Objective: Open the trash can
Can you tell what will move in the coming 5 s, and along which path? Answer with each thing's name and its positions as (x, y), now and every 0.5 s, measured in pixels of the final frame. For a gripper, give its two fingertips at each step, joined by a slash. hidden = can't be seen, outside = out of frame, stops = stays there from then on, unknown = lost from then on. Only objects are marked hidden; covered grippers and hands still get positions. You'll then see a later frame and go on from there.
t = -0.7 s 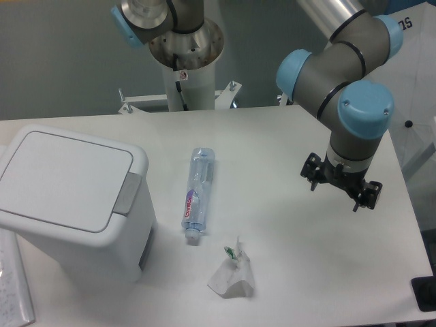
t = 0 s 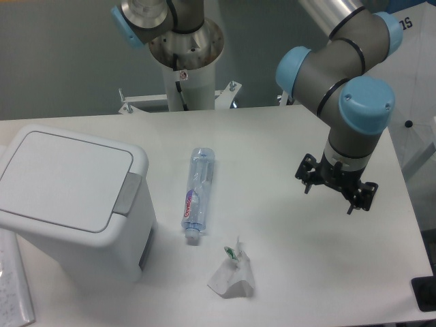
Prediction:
white trash can with hinged lid: (77, 202) (77, 202) (77, 202) (77, 202) (77, 202) (77, 202) (77, 202) (77, 202) (77, 199) (76, 191) (75, 189)
gripper: (348, 210)/(309, 191) (343, 210)/(301, 197) (327, 209)/(281, 201) (303, 205)/(257, 201) (283, 198)/(234, 193) (235, 189)/(182, 181) (184, 204)/(132, 191) (182, 208)/(132, 195) (183, 211)/(133, 198) (187, 211)/(135, 198) (245, 211)/(195, 198)

